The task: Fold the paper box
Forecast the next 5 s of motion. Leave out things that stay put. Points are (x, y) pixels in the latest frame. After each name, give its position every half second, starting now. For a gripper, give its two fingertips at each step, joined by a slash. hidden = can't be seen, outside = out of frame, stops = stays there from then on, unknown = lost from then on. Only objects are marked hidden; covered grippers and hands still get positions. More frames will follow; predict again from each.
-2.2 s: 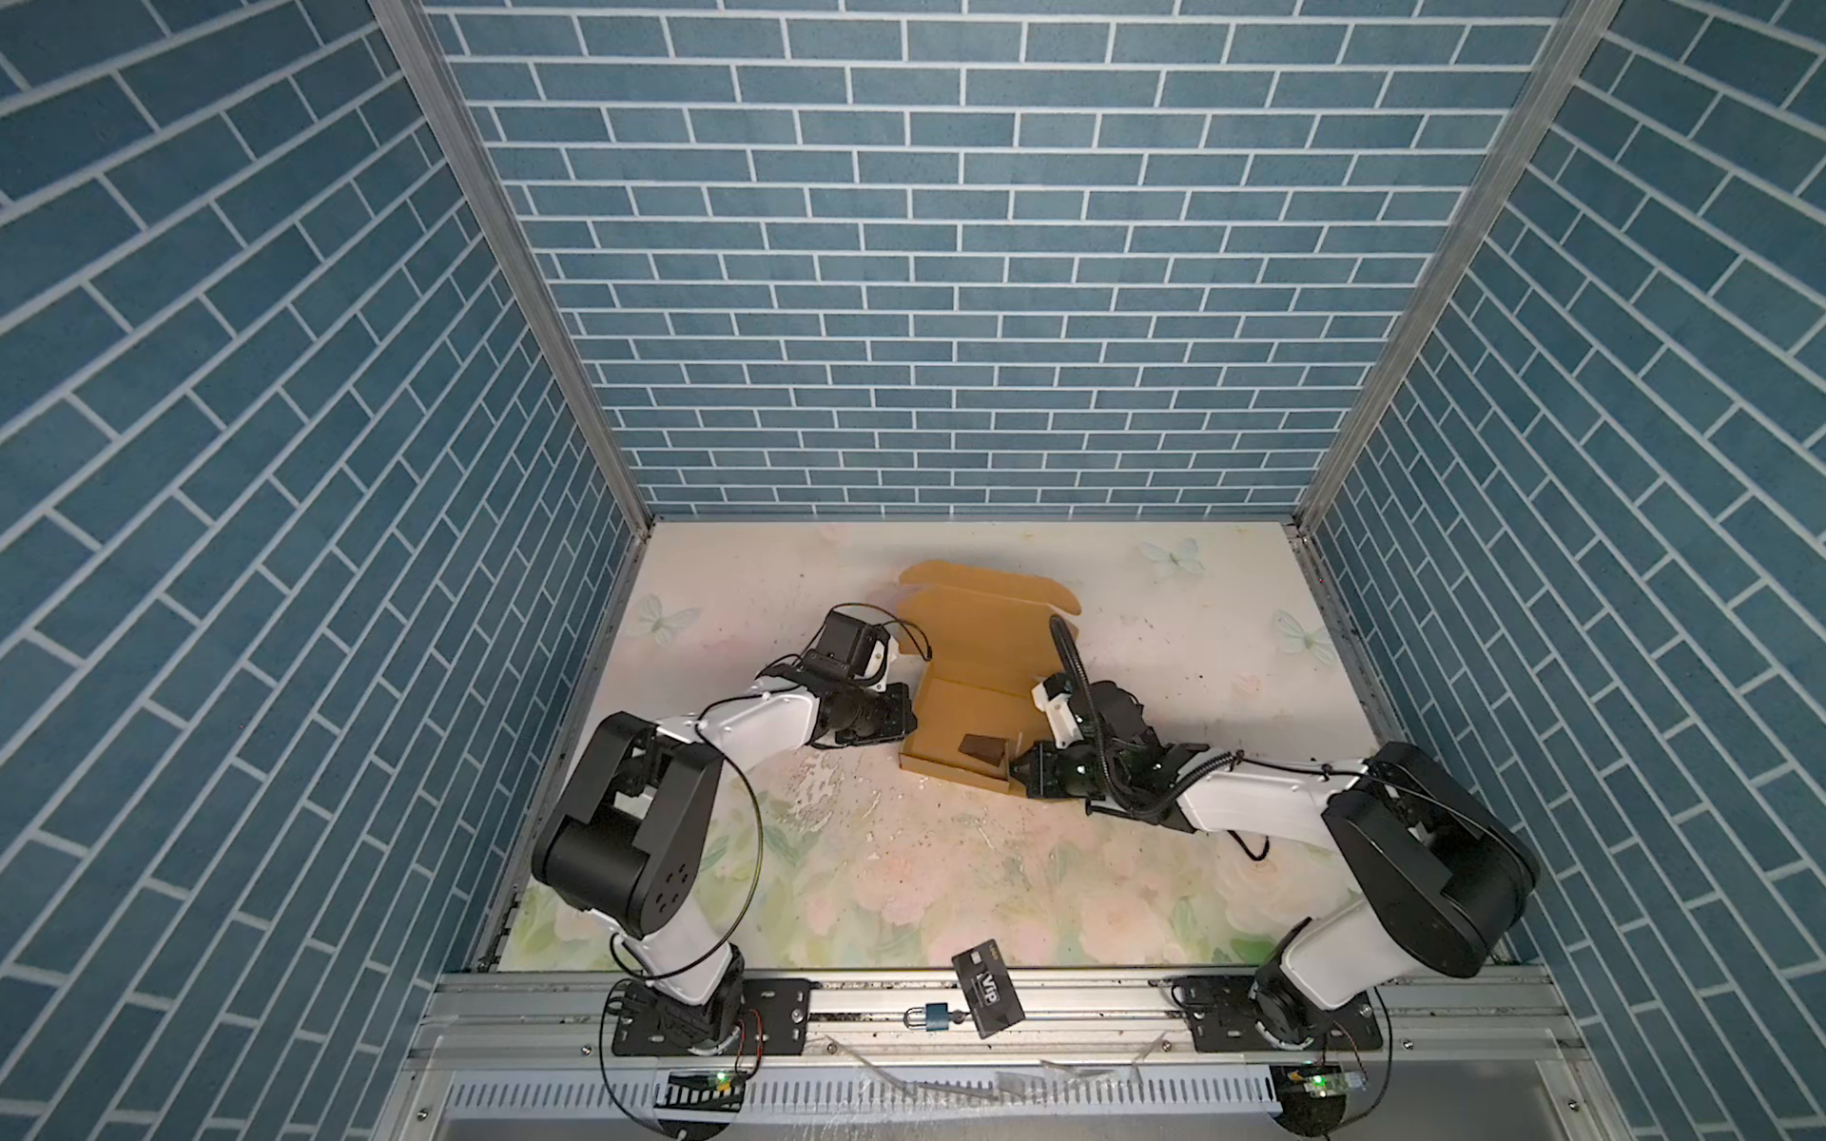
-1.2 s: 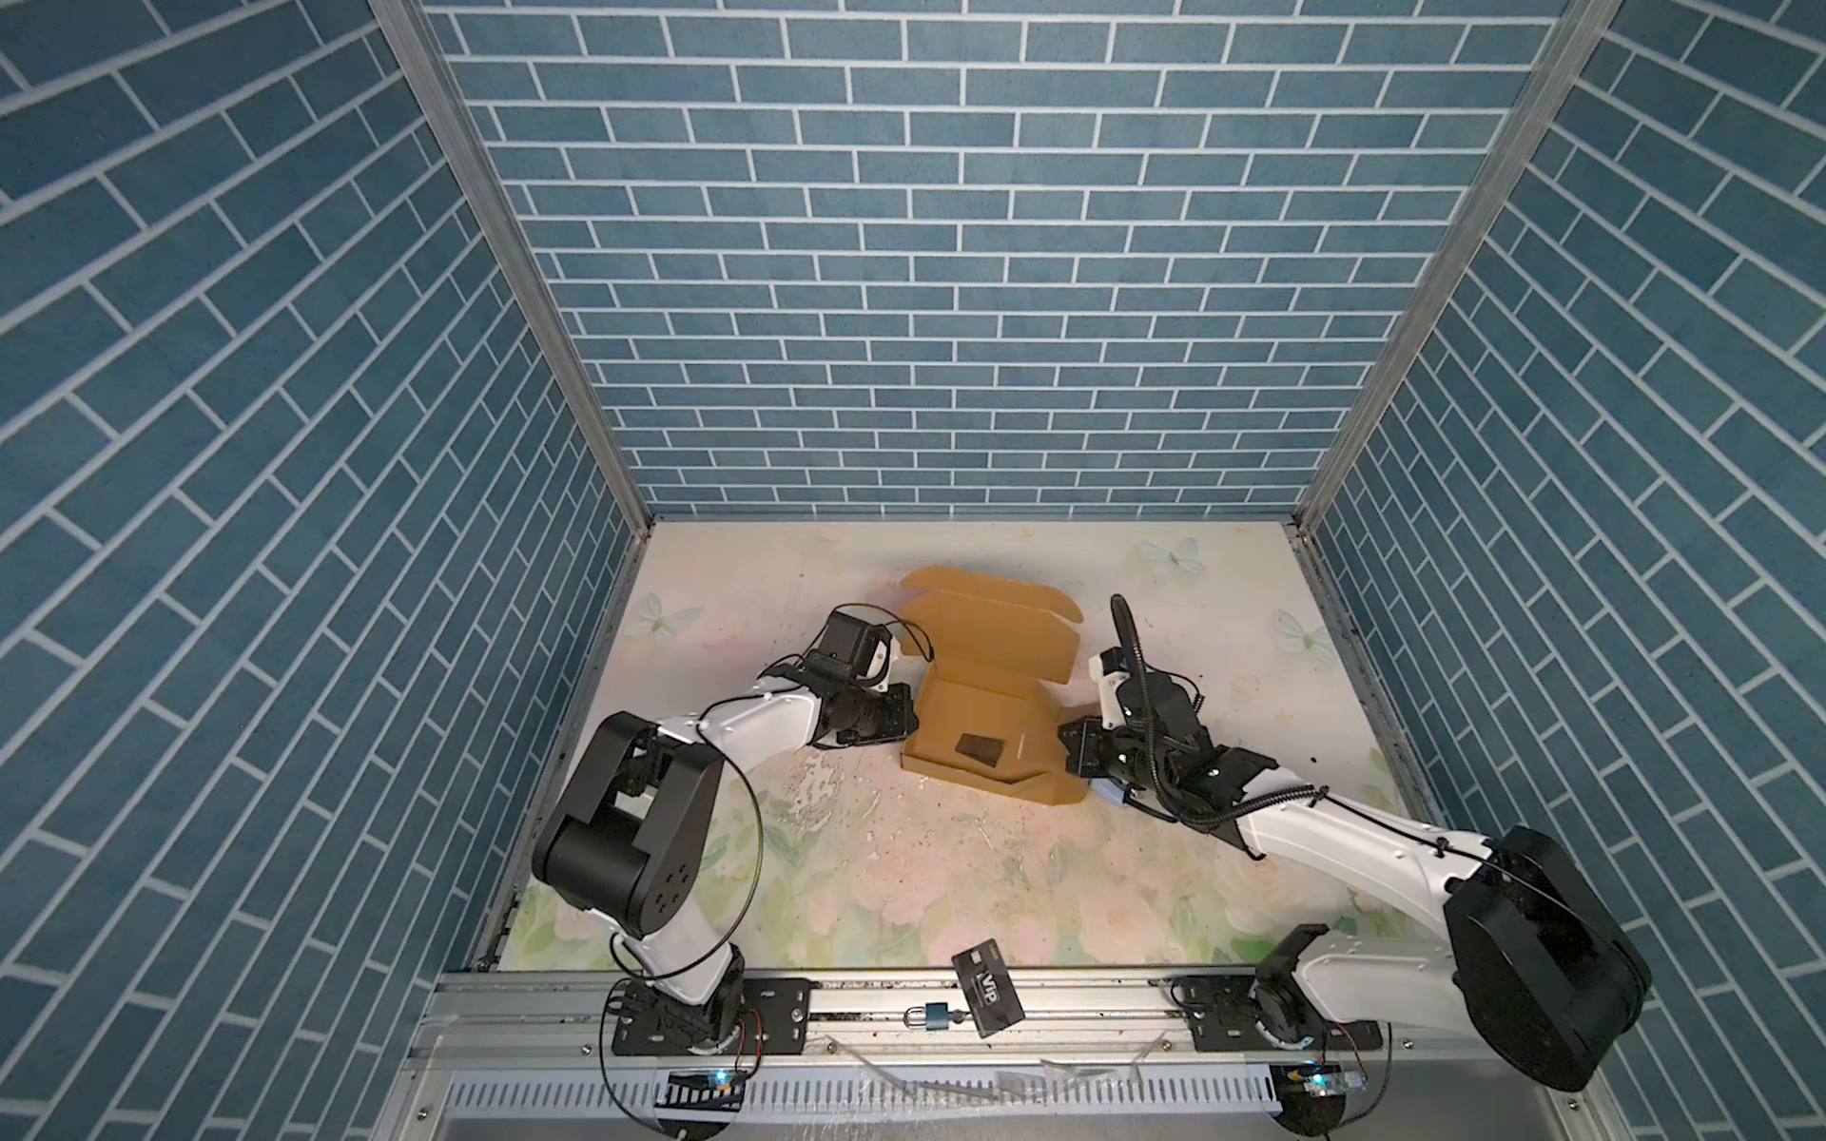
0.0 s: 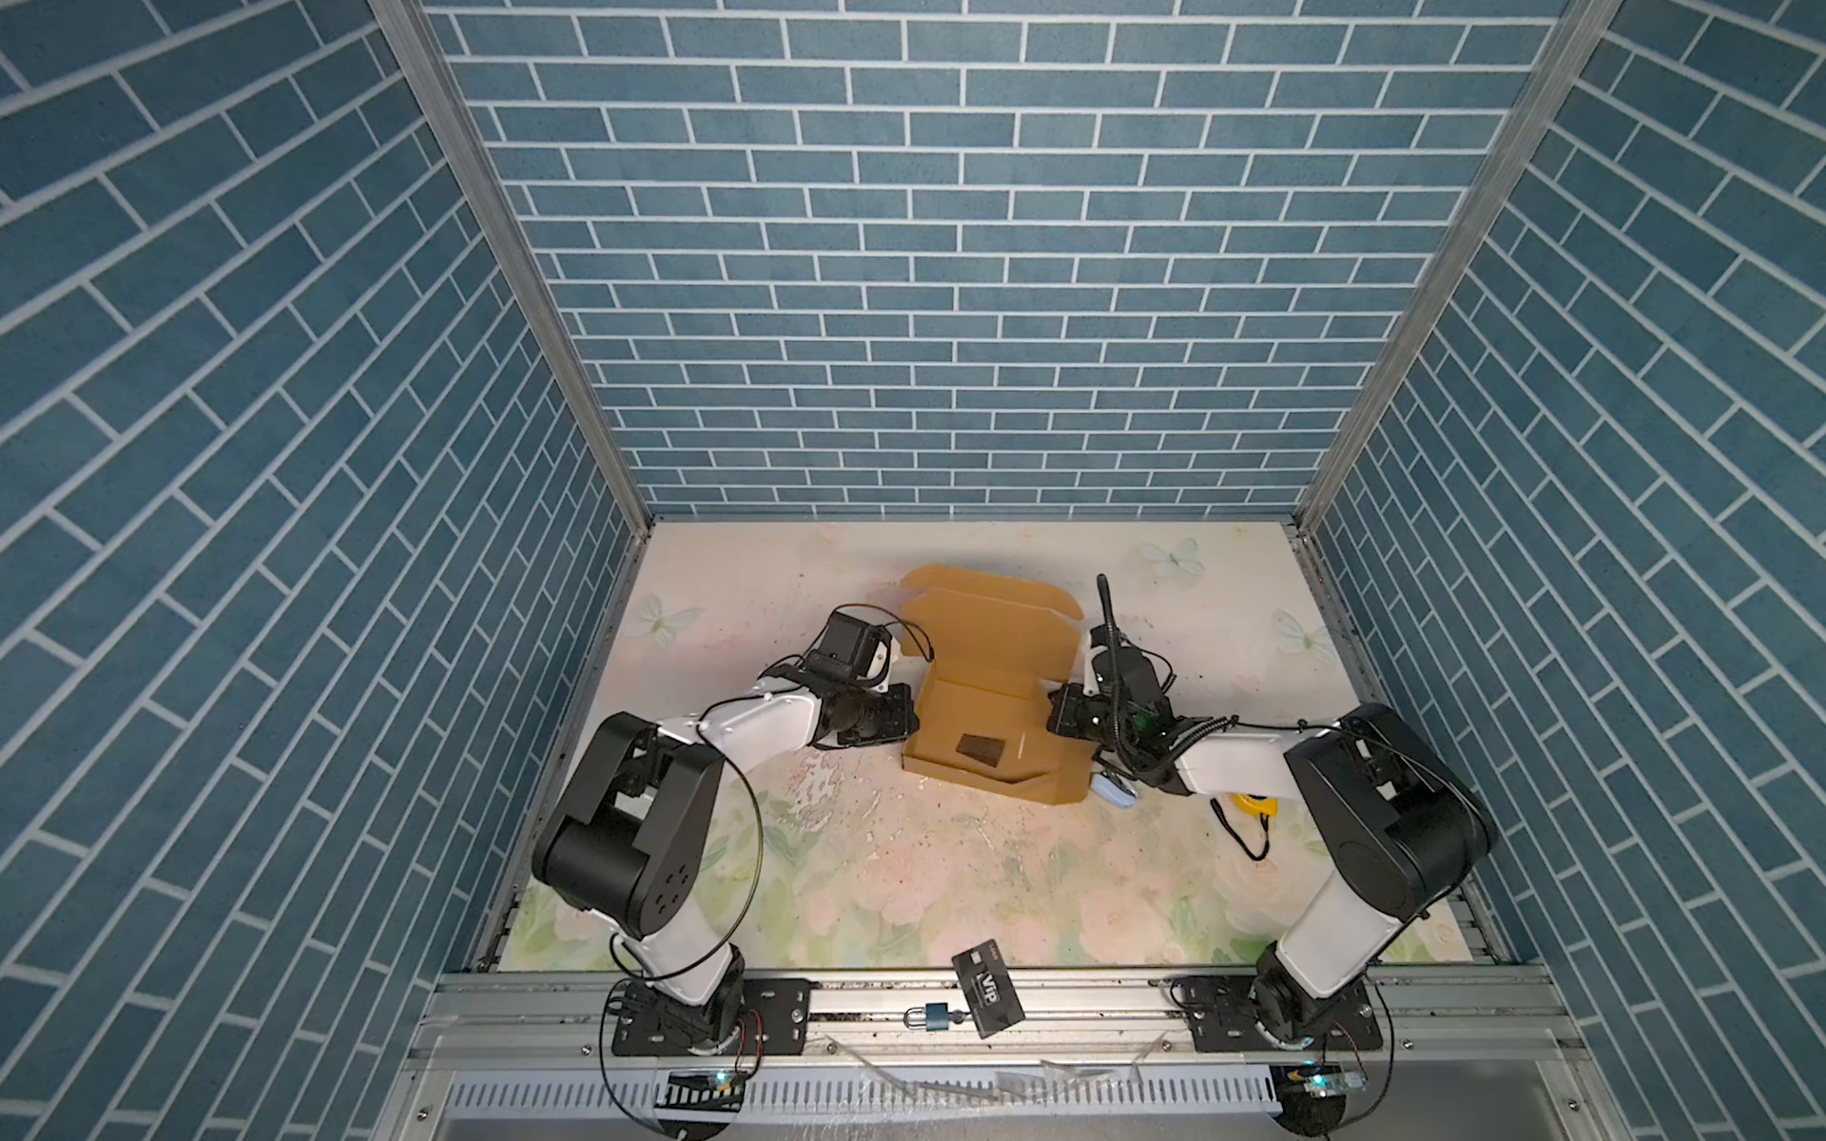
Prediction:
right gripper: (1047, 707)/(1050, 727) (1024, 696)/(1030, 716) (1044, 699)/(1053, 716) (1046, 754)/(1057, 769) (1027, 764)/(1037, 780) (1014, 744)/(1022, 761) (1031, 721)/(1038, 738) (1048, 698)/(1055, 715) (1054, 686)/(1061, 703) (1044, 690)/(1052, 707) (1101, 685)/(1112, 702)

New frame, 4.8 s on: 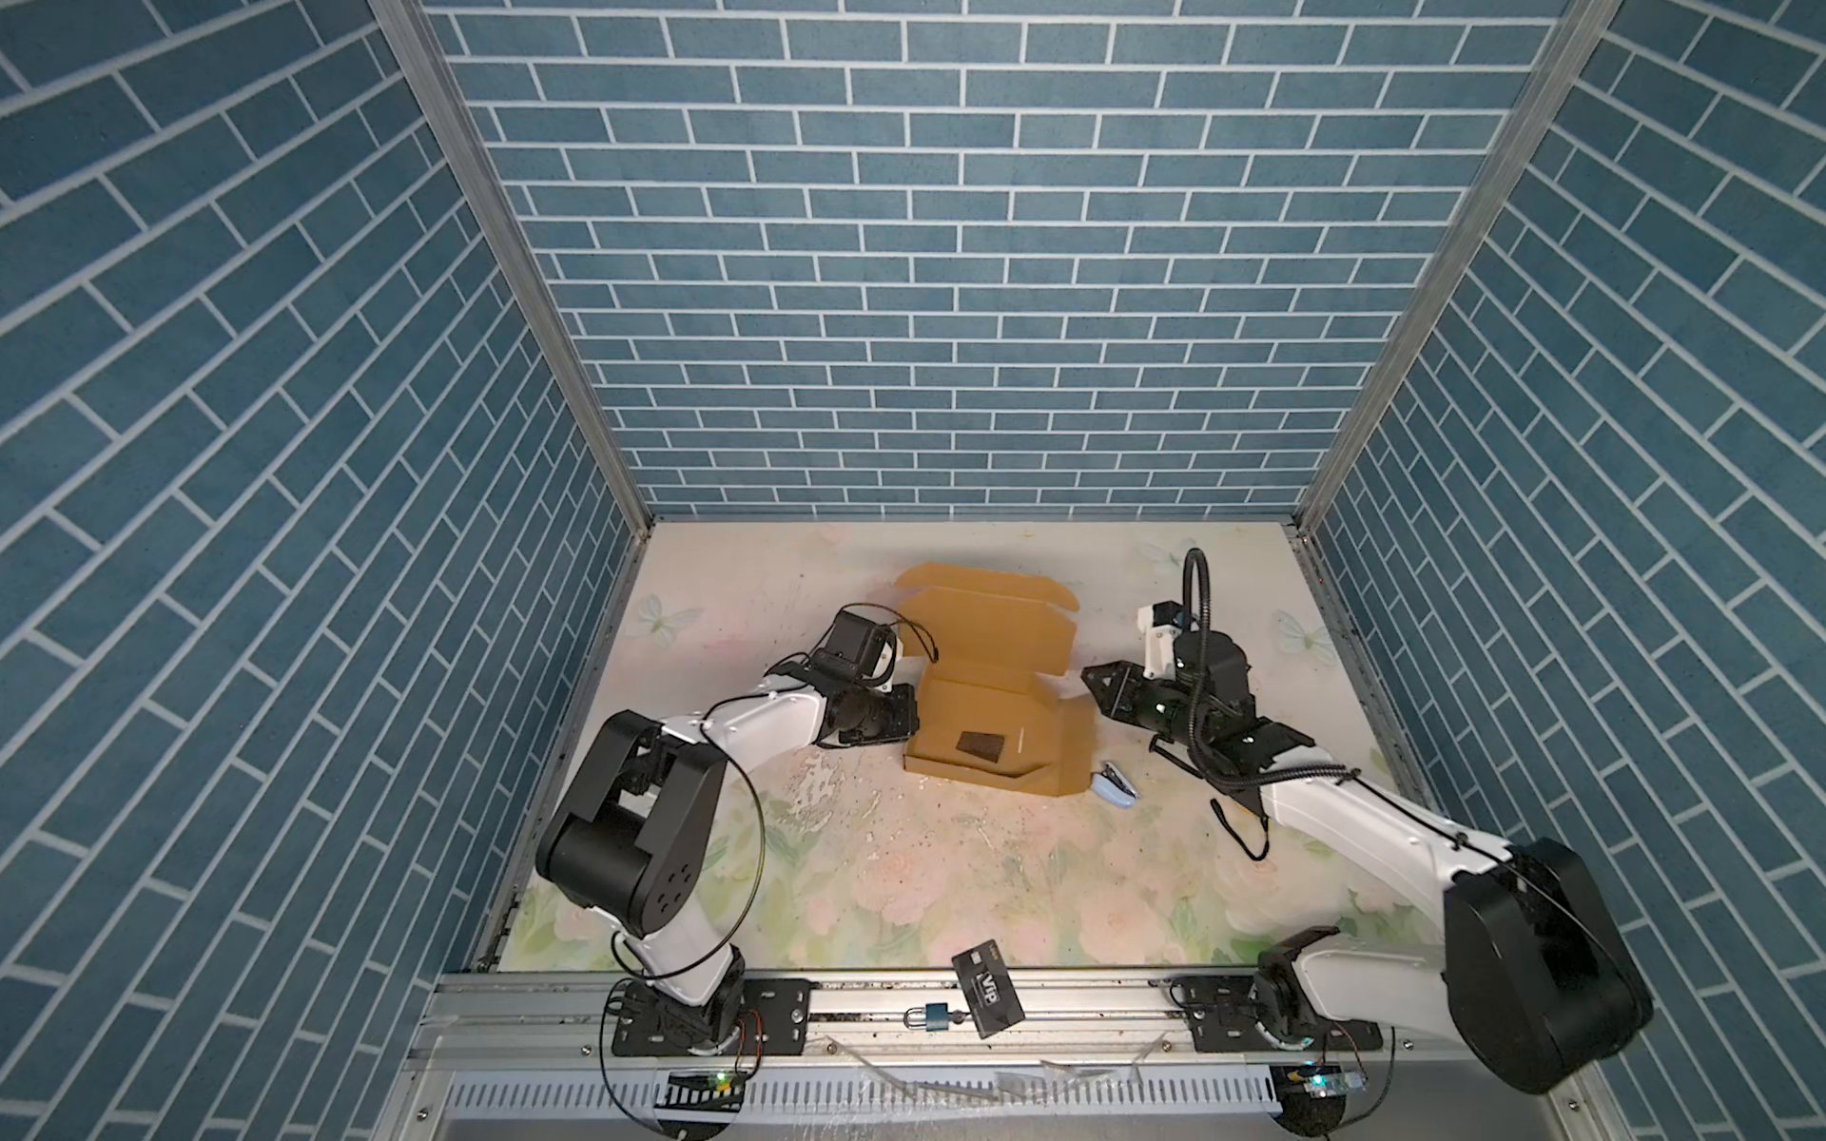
right gripper: (1081, 673)/(1093, 690) (1141, 707)/(1150, 725) (1116, 710)/(1127, 725) (1066, 714)/(1077, 725) (1051, 719)/(1060, 731) (1080, 721)/(1091, 732) (1112, 737)/(1121, 748) (1099, 754)/(1105, 768) (1086, 744)/(1094, 755) (1092, 729)/(1100, 741) (1074, 736)/(1083, 747)

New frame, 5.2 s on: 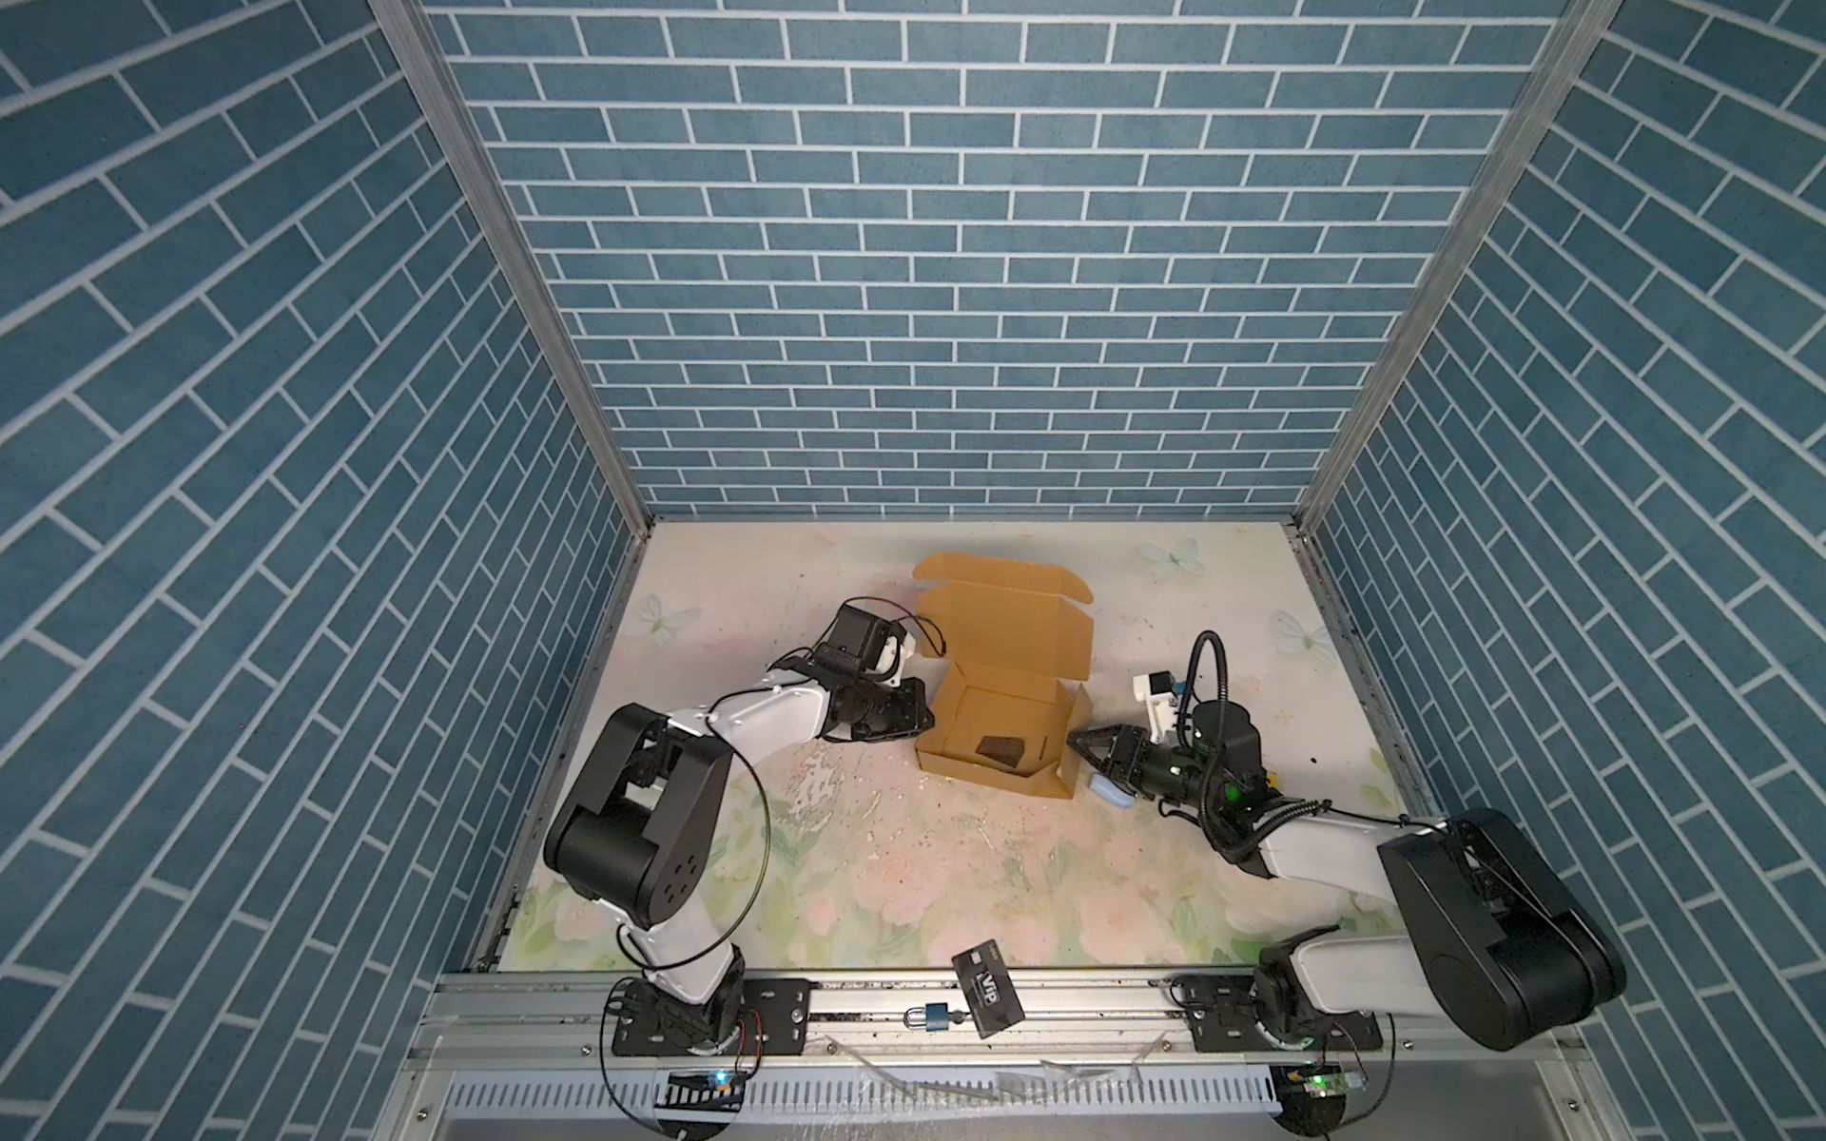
right gripper: (1067, 739)/(1076, 750) (1069, 737)/(1078, 748) (1071, 735)/(1079, 746) (1073, 733)/(1081, 745) (1055, 733)/(1064, 745) (1044, 741)/(1053, 752) (1040, 739)/(1049, 751) (1024, 739)/(1033, 753) stops

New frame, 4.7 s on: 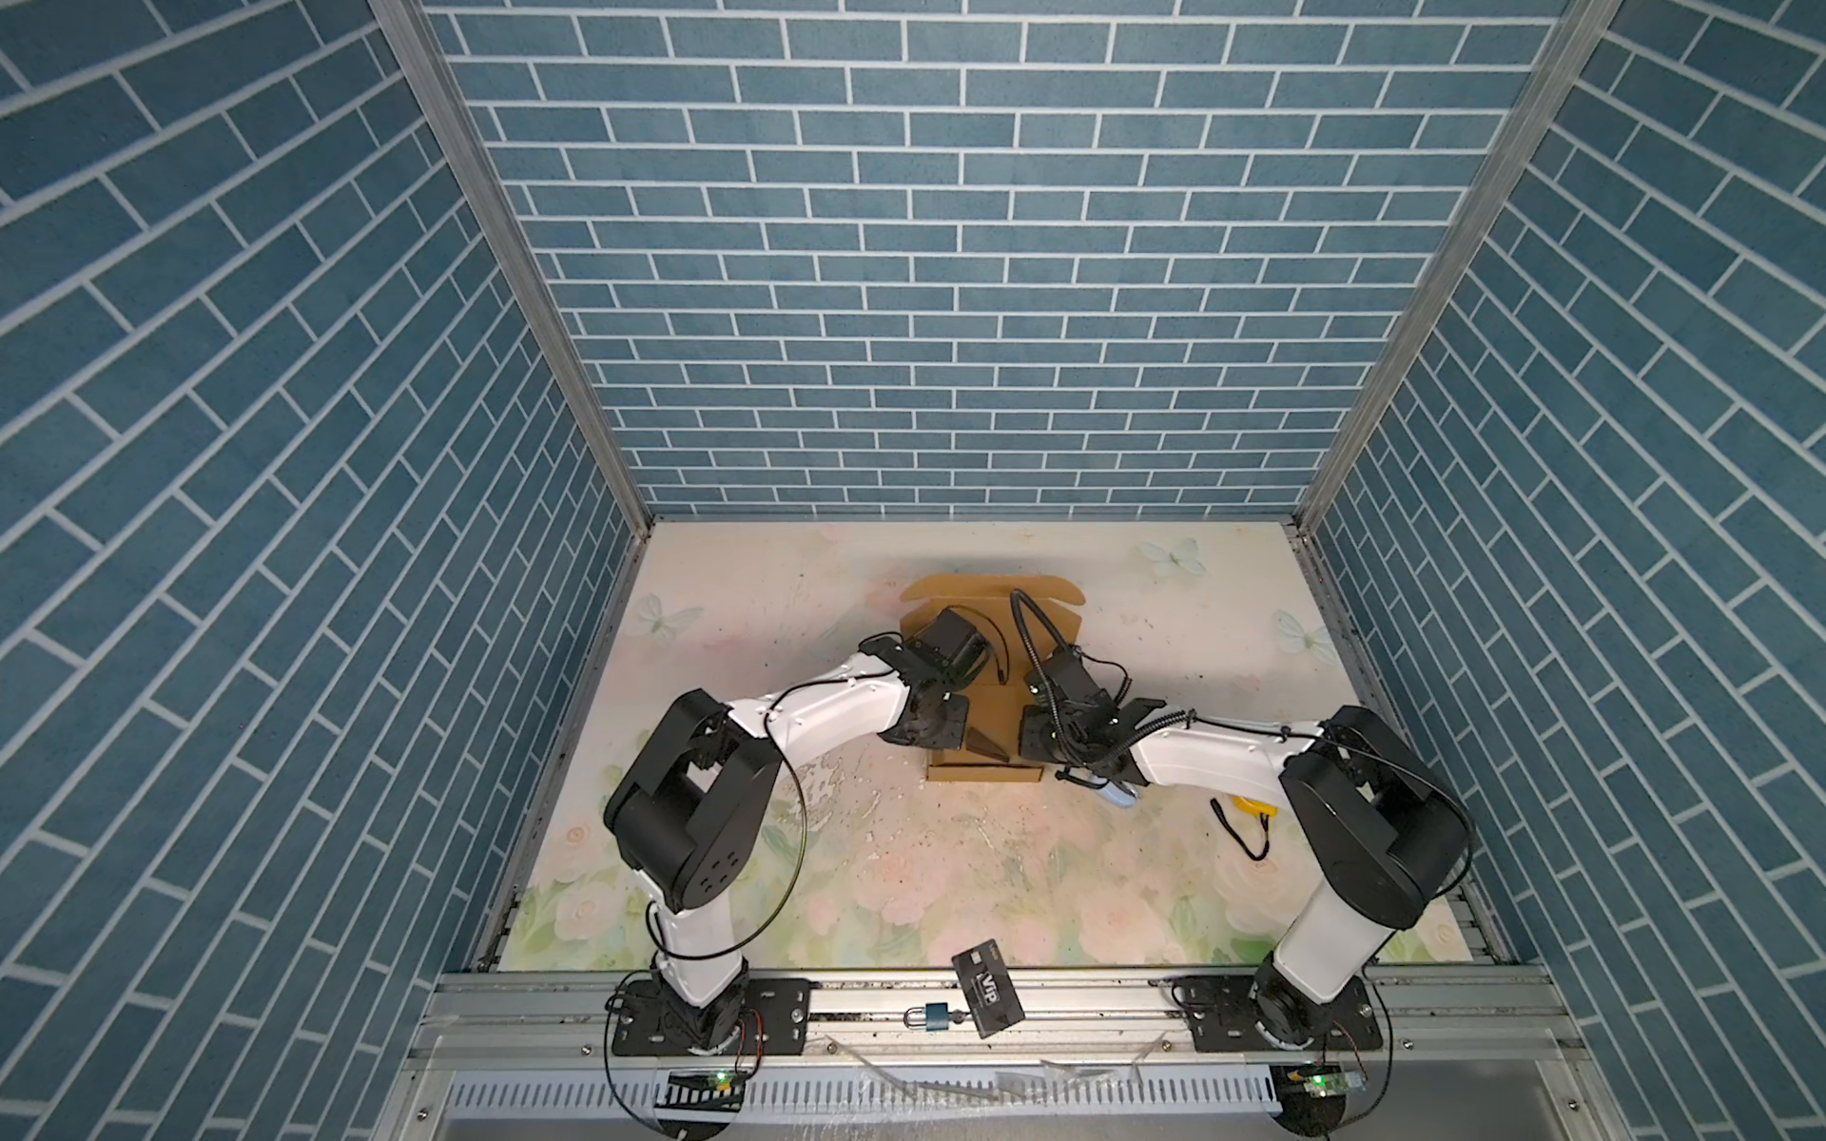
right gripper: (1021, 739)/(1024, 753) (1023, 740)/(1026, 754) (1024, 741)/(1027, 756) (1031, 735)/(1034, 751) (1042, 740)/(1045, 757) (1037, 744)/(1040, 761) (1032, 745)/(1035, 762) (1030, 745)/(1033, 762) (1025, 738)/(1028, 757) (1035, 728)/(1040, 753) (1062, 720)/(1067, 750)

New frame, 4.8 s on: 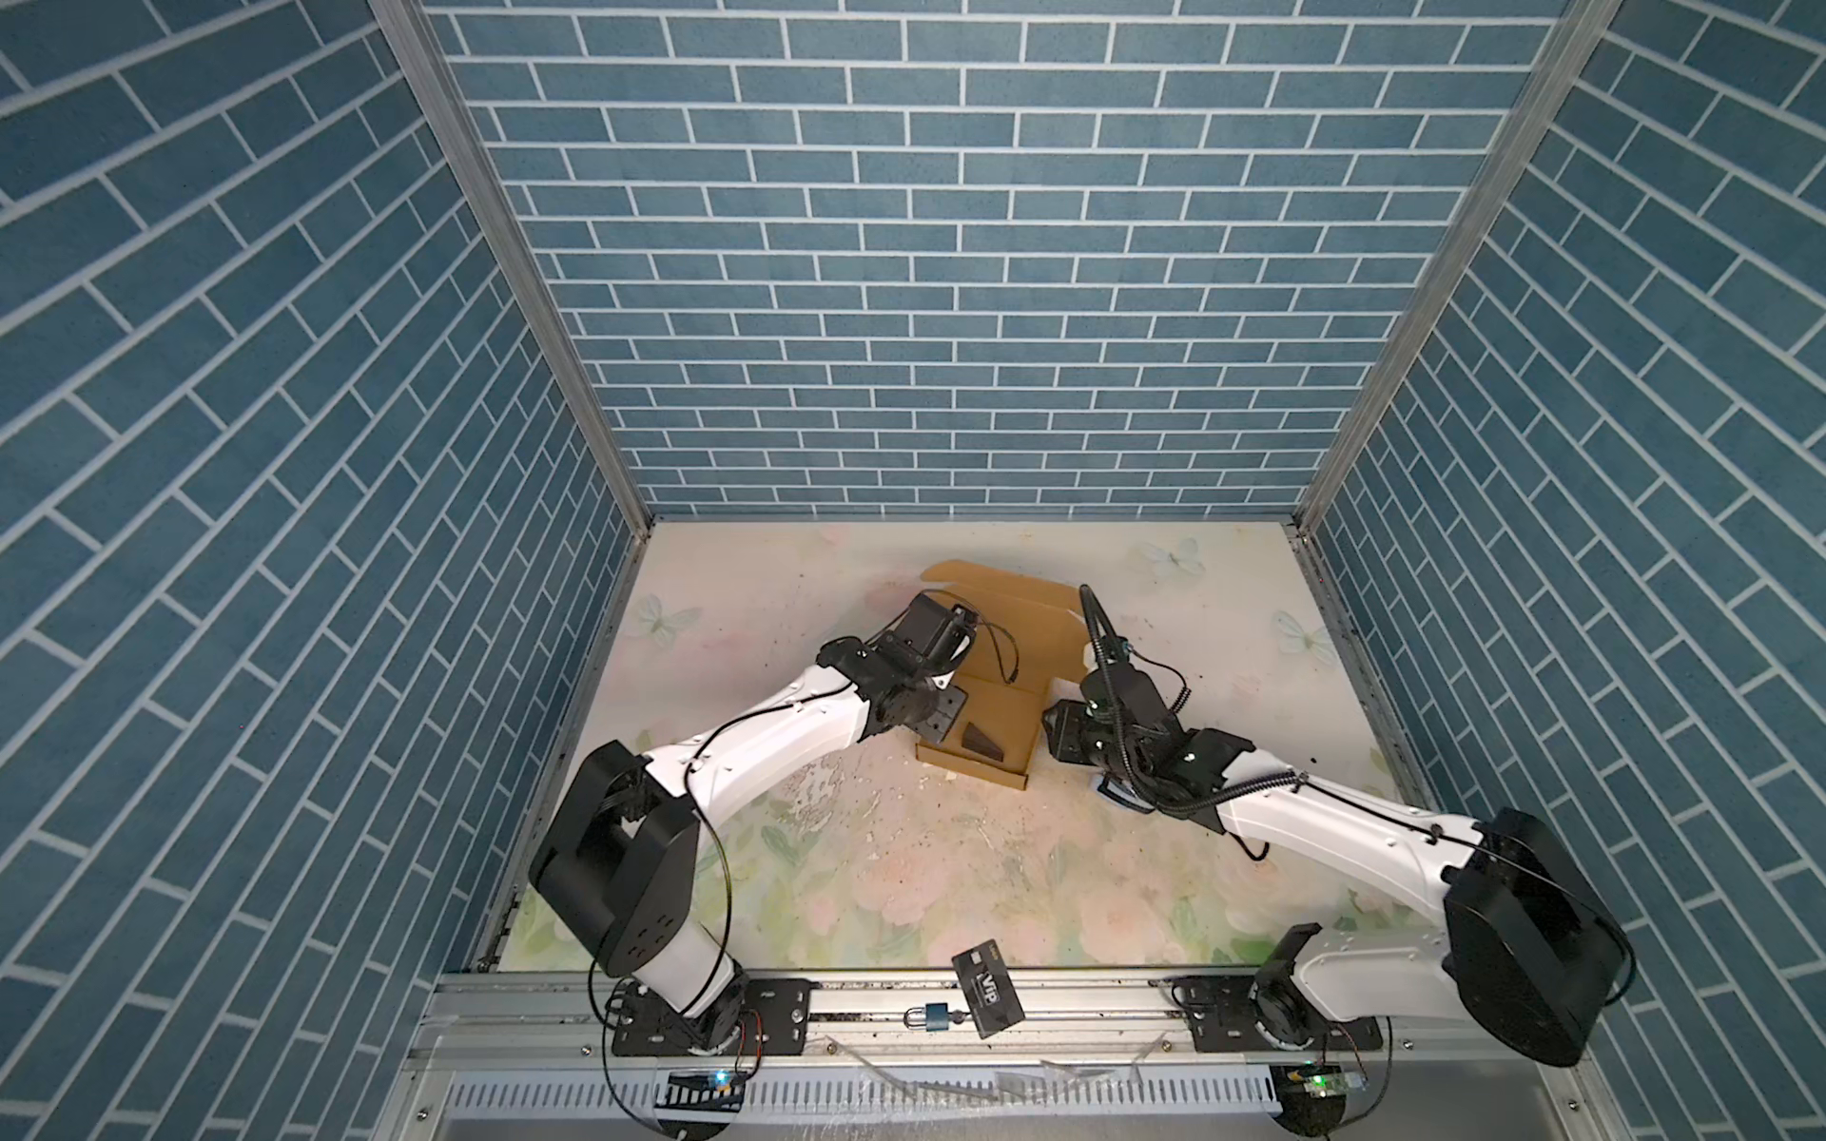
brown cardboard box: (996, 667) (998, 667) (999, 667) (999, 667) (999, 667) (997, 667) (994, 667) (987, 668) (974, 670) (962, 670) (955, 670)
left gripper: (953, 725)/(939, 739) (928, 702)/(913, 719) (912, 640)/(893, 667) (921, 591)/(891, 626) (938, 594)/(906, 625) (944, 599)/(915, 626) stops
right gripper: (1044, 722)/(1050, 750) (1097, 717)/(1100, 750) (1139, 704)/(1139, 740) (1148, 681)/(1149, 718) (1132, 653)/(1141, 684) (1111, 647)/(1123, 674) (1095, 651)/(1105, 675) (1077, 661)/(1089, 685) (1057, 678)/(1074, 703) (1046, 692)/(1061, 719) (1035, 711)/(1056, 738)

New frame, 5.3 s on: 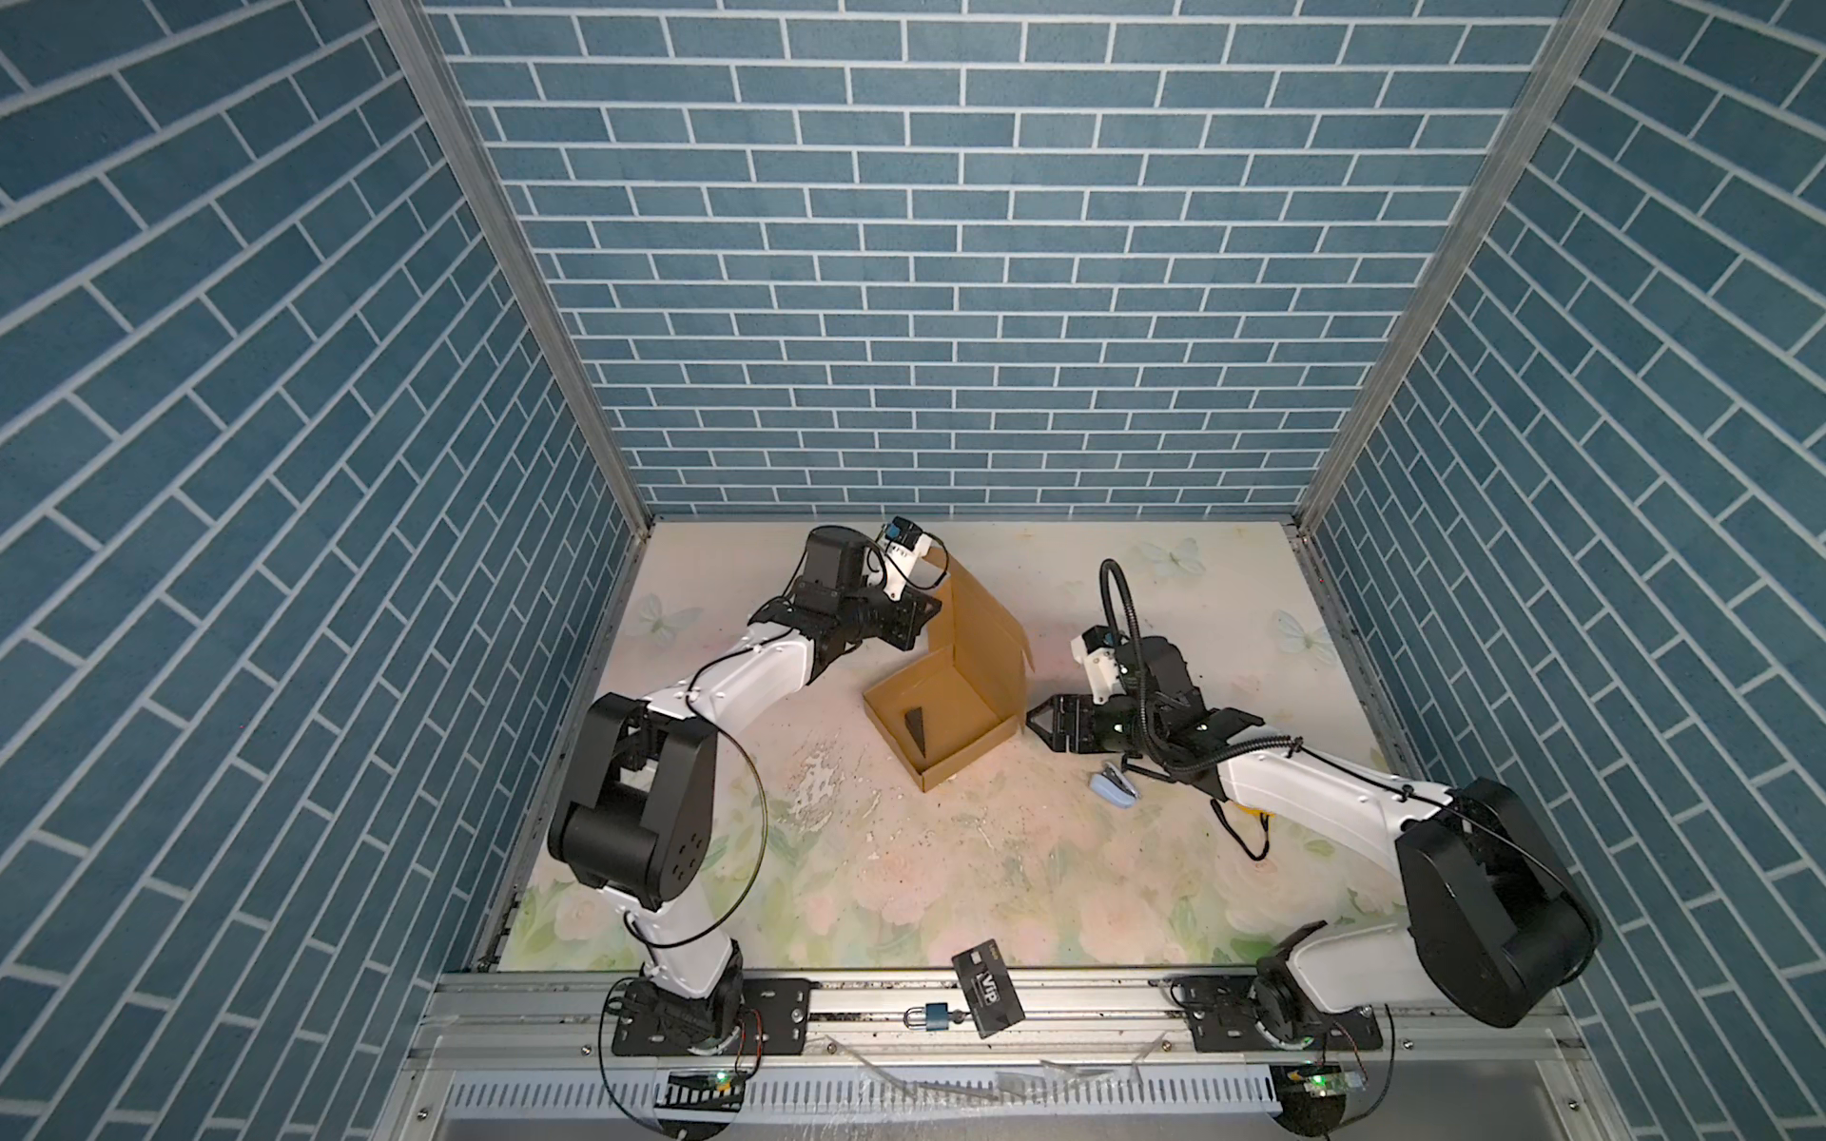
left gripper: (941, 605)/(916, 639) (944, 605)/(919, 639) (947, 607)/(921, 641) (949, 609)/(923, 643) (947, 615)/(921, 650) (932, 625)/(908, 662) (920, 641)/(897, 678) (911, 627)/(883, 662) (911, 581)/(878, 610) (925, 561)/(891, 583) (931, 570)/(906, 585)
right gripper: (1027, 716)/(1050, 745) (1007, 719)/(1033, 750) (998, 719)/(1026, 756) (990, 719)/(1020, 761) (984, 715)/(1017, 762) (982, 708)/(1016, 757) (976, 707)/(1014, 758) (975, 707)/(1015, 759) (984, 704)/(1028, 752) (990, 700)/(1037, 741) (988, 697)/(1035, 734)

